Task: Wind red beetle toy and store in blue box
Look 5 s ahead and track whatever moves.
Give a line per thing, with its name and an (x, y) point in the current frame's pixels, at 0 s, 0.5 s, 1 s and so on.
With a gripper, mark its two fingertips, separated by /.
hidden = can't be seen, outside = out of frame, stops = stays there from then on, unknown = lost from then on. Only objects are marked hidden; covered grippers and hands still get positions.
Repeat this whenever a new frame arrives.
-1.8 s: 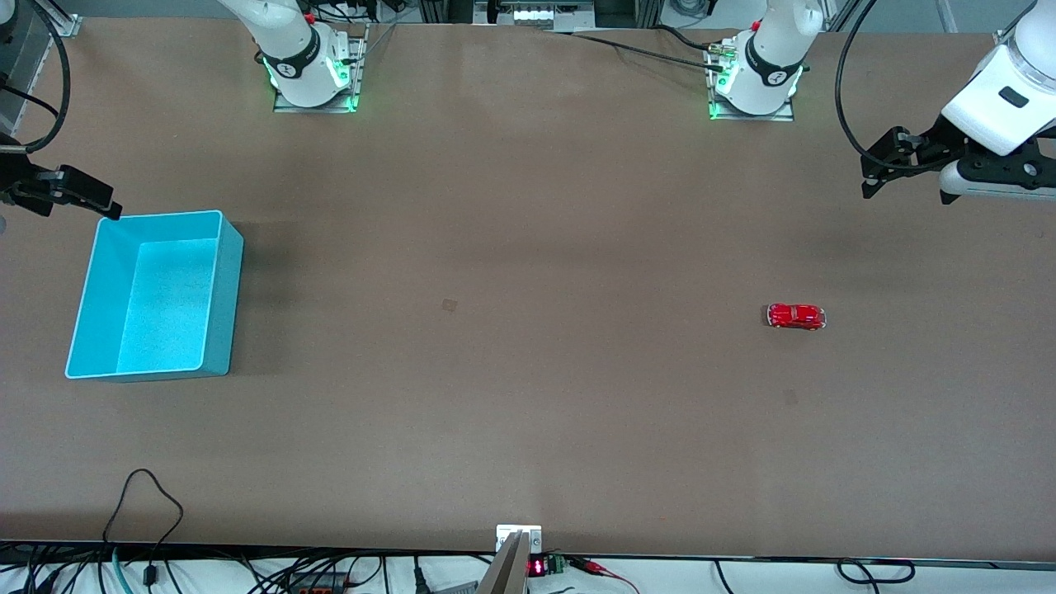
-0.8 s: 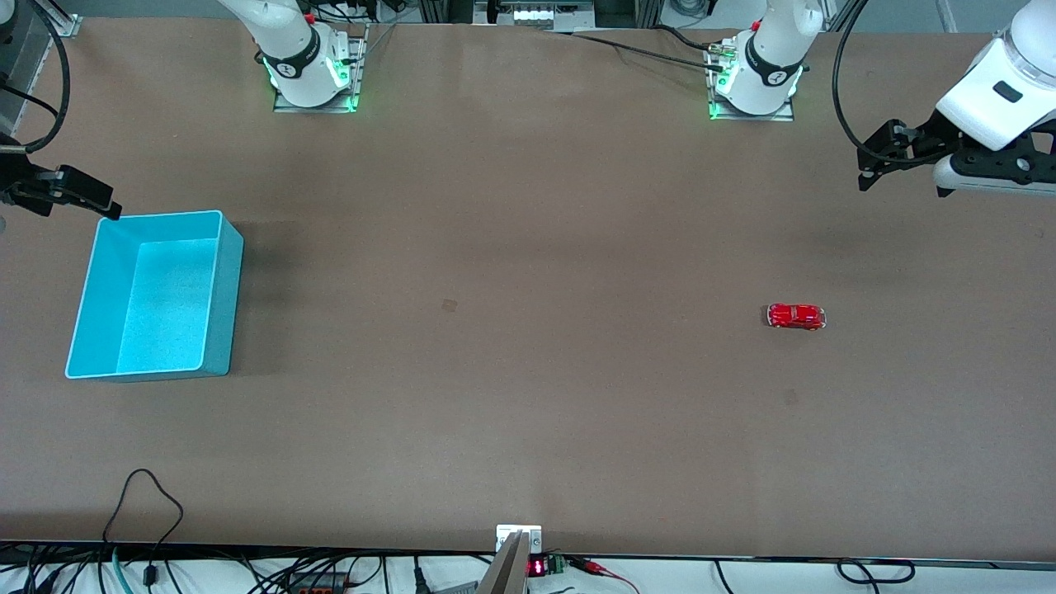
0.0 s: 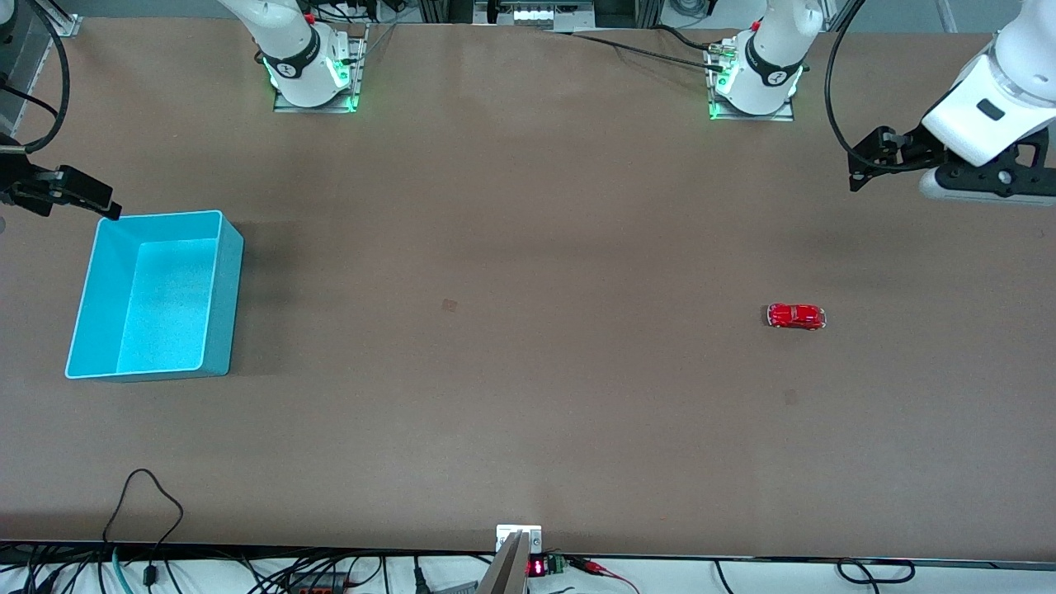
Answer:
robot's left gripper: (855, 185)/(925, 189) (838, 190)/(903, 195) (824, 186)/(881, 206) (819, 219)/(863, 252) (821, 245)/(850, 286) (811, 266)/(827, 307) (795, 282)/(808, 322) (795, 290)/(805, 327) (795, 294)/(802, 324) (798, 306)/(800, 323) (799, 306)/(802, 323)

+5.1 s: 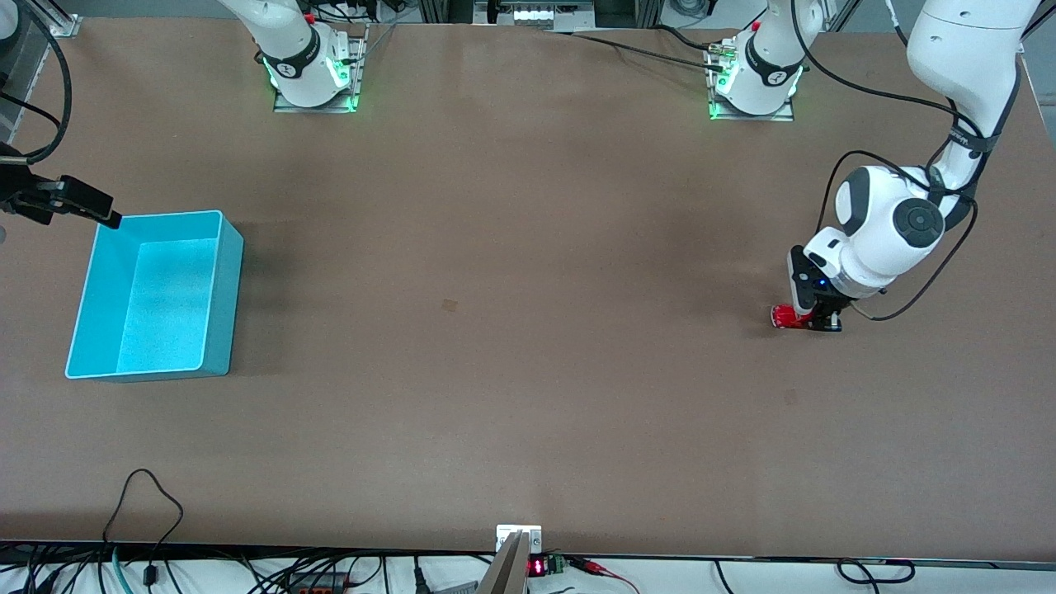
red beetle toy car: (800, 317) (838, 316) (876, 316) (841, 314) (708, 312) (574, 310) (358, 304) (278, 299) stops
robot's left gripper: (802, 307)/(806, 324) (866, 307)/(871, 324) (900, 305)/(905, 321) (892, 300)/(899, 327) (895, 293)/(904, 334) (941, 264)/(953, 310) (987, 247)/(1006, 299) (972, 234)/(1003, 284) (941, 222)/(985, 269) (917, 197)/(978, 234) (862, 189)/(932, 194)
robot's right gripper: (53, 219)/(115, 222) (53, 219)/(116, 223) (54, 220)/(116, 224) (54, 220)/(116, 224) (54, 220)/(116, 224) (54, 220)/(116, 224) (54, 221)/(116, 224) (54, 221)/(116, 225) (63, 228)/(124, 232) (75, 241)/(135, 245) (115, 260)/(172, 260)

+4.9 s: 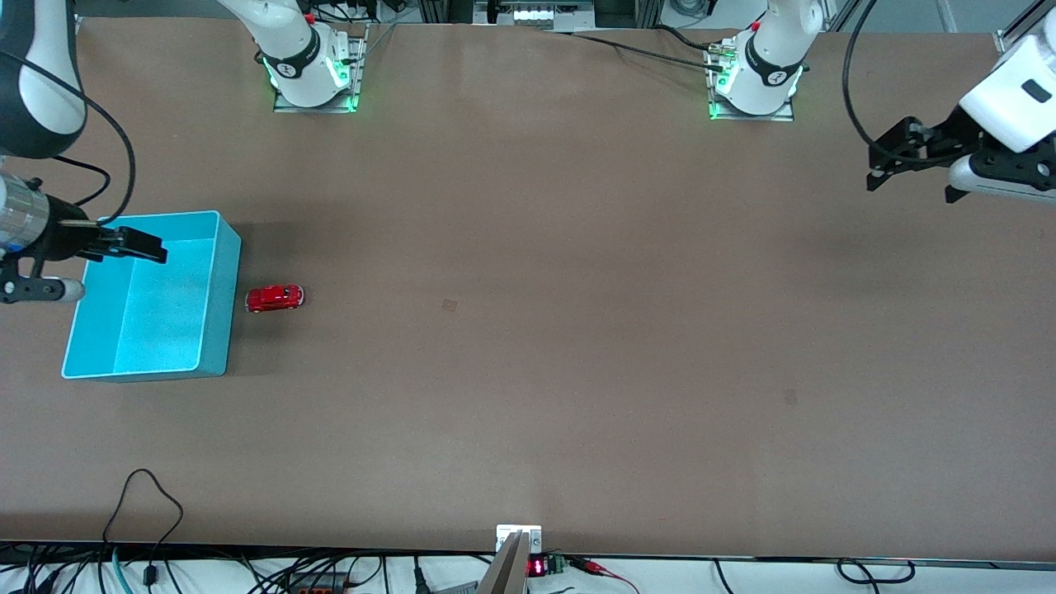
red beetle toy car: (276, 299) (276, 299) (276, 299) (276, 299) (276, 299) (276, 299) (273, 301) (260, 313) (205, 321) (182, 318) (180, 312)
robot's left gripper: (874, 184)/(946, 197) (852, 192)/(918, 191) (880, 190)/(945, 185) (877, 200)/(942, 195) (872, 201)/(938, 197) (875, 201)/(942, 197) stops
robot's right gripper: (103, 255)/(161, 257) (151, 293)/(203, 283) (209, 326)/(244, 290) (244, 313)/(256, 269) (262, 318)/(267, 275) (275, 313)/(278, 272) (276, 311)/(278, 288) (263, 326)/(270, 306) (194, 328)/(216, 316) (134, 301)/(157, 299) (142, 295)/(162, 295)

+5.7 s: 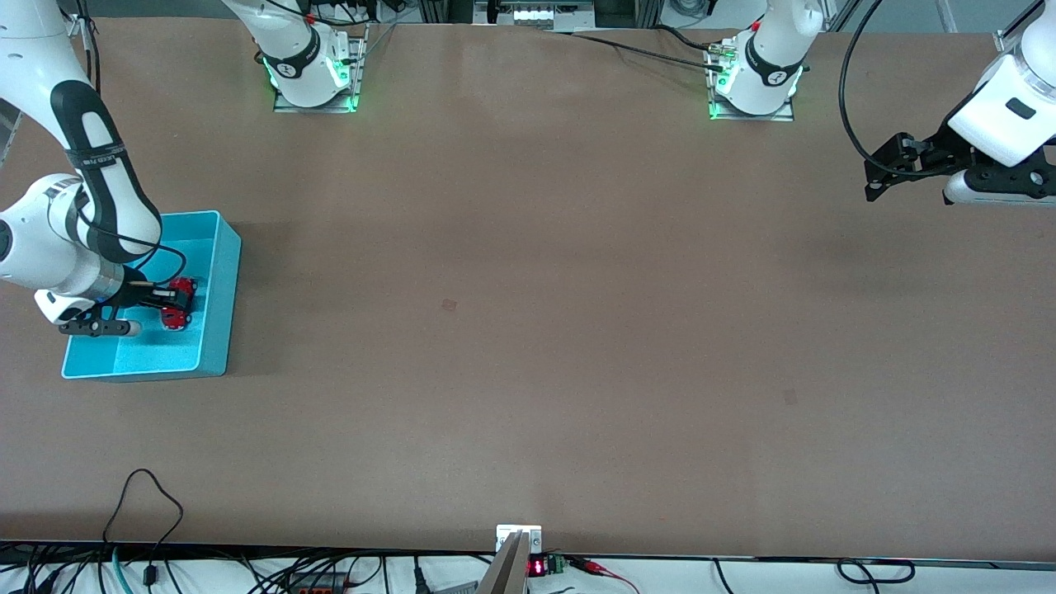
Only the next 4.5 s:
robot's right gripper: (169, 307)/(188, 307) (141, 306)/(182, 306) (95, 291)/(145, 290) (74, 247)/(129, 254) (24, 208)/(81, 219) (46, 211)/(108, 219) (51, 203)/(112, 211) (44, 195)/(107, 202) (37, 184)/(101, 191) (44, 177)/(108, 184)

